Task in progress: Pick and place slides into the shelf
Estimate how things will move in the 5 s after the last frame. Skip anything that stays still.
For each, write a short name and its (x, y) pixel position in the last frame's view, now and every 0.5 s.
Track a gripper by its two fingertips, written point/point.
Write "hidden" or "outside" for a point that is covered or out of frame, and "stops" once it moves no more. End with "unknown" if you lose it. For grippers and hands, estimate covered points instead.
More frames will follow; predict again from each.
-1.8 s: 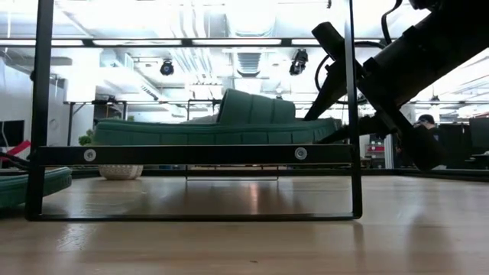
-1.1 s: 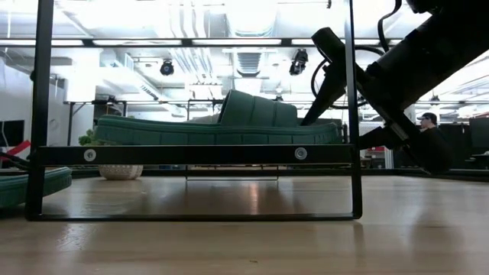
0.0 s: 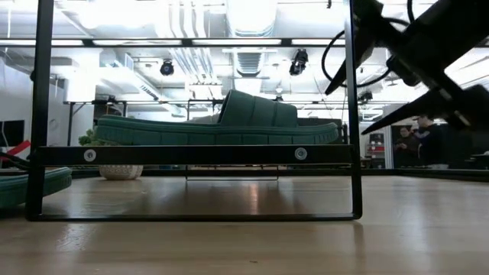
green slide sandal: (4, 186) (4, 186) (4, 186) (4, 186) (4, 186) (4, 186) (4, 186) (4, 186) (4, 186) (5, 185) (16, 183)
robot's left gripper: outside outside (110, 19)/(122, 3) (106, 44)/(120, 22) (80, 52)/(97, 24) (7, 30)/outside outside outside outside outside outside
robot's right gripper: (327, 96)/(359, 132) (320, 60)/(346, 92) (316, 33)/(333, 60) (310, 36)/(326, 62) (309, 37)/(325, 63) (309, 40)/(324, 64) (309, 39)/(324, 64) (308, 37)/(322, 62) (305, 23)/(318, 49) (305, 20)/(317, 47) (304, 18)/(317, 46)

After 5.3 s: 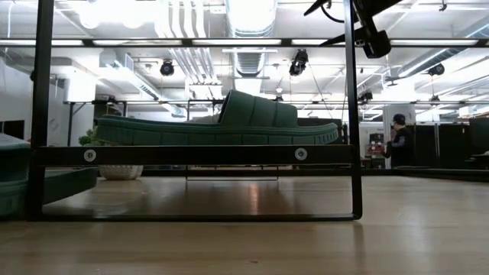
green slide sandal: (21, 182) (8, 173) (11, 114) (38, 34) (59, 29) (77, 23) (80, 14) (84, 10) (88, 9) (91, 9) (96, 8)
robot's right gripper: (304, 18)/(317, 46) (305, 18)/(317, 46) (305, 19)/(317, 46) (295, 13)/(306, 42) outside/(257, 28) outside/(209, 27) outside/(199, 19) outside/(199, 19) outside/(198, 16) (193, 1)/(194, 5) (196, 8)/(198, 11)

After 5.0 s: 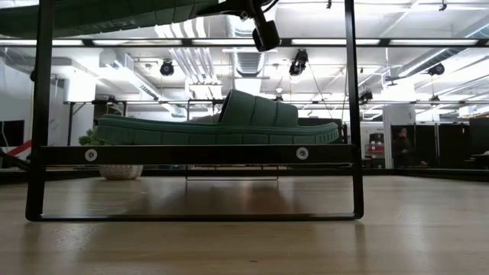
green slide sandal: (96, 8) (141, 15) (183, 16) (195, 14) (205, 38) (210, 48) (197, 20) (193, 4) (174, 24) (173, 30) (198, 37)
robot's left gripper: outside outside outside outside outside outside (125, 0)/outside (125, 2)/outside (125, 2)/outside outside outside
robot's right gripper: (196, 8)/(198, 11) (212, 11)/(213, 15) (250, 9)/(251, 12) (267, 11)/(268, 14) (281, 27)/(283, 30) (295, 40)/(297, 44) (294, 18)/(296, 22) (302, 7)/(304, 10) (296, 36)/(298, 39) (287, 45)/(289, 48) (321, 60)/(323, 63)

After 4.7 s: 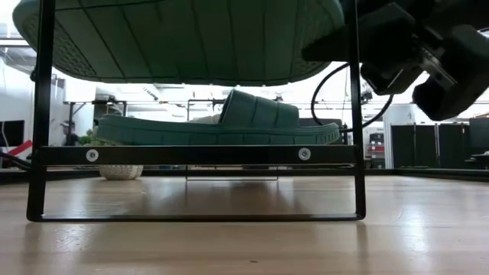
green slide sandal: (180, 27) (210, 43) (215, 52) (217, 63) (220, 70) (223, 76) stops
black metal shoe rack: (199, 115) (199, 115) (199, 115) (203, 115) (209, 114) stops
robot's right gripper: (301, 48)/(303, 51) (327, 71)/(330, 75) (328, 103)/(331, 108) (324, 111)/(327, 115) (331, 130)/(334, 135) (328, 137)/(331, 141) (319, 124)/(330, 142) (311, 107)/(332, 143) (328, 97)/(352, 133) (326, 48)/(341, 79) (293, 32)/(293, 33)

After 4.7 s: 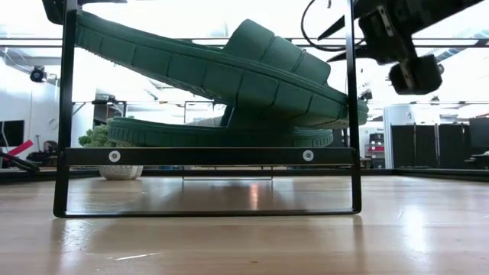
green slide sandal: (222, 76) (222, 77) (223, 77) (222, 90) (218, 113) (216, 117) (209, 118) stops
robot's left gripper: outside outside outside outside outside outside outside (123, 2)/outside (110, 4)/outside (104, 1)/outside outside
robot's right gripper: (318, 43)/(326, 61) (280, 34)/(280, 34) (245, 40)/(245, 40) (249, 79)/(249, 79) (244, 101)/(244, 101) (238, 101)/(238, 101) (211, 71)/(211, 71) (206, 63)/(206, 63) (218, 8)/(218, 8) outside outside

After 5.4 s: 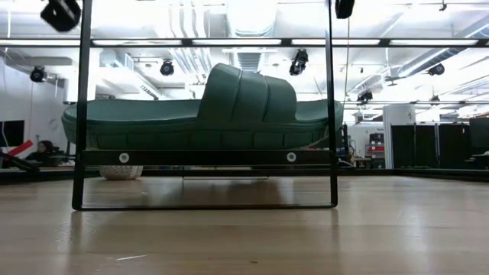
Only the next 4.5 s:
robot's left gripper: outside outside outside outside (123, 5)/(123, 5) (109, 8)/(109, 8) (115, 36)/(115, 36) (122, 57)/(122, 57) (129, 70)/(129, 70) (128, 92)/(128, 92)
robot's right gripper: outside outside outside outside outside outside outside (378, 9)/(378, 9) (376, 13)/(376, 13) (370, 43)/(370, 43)

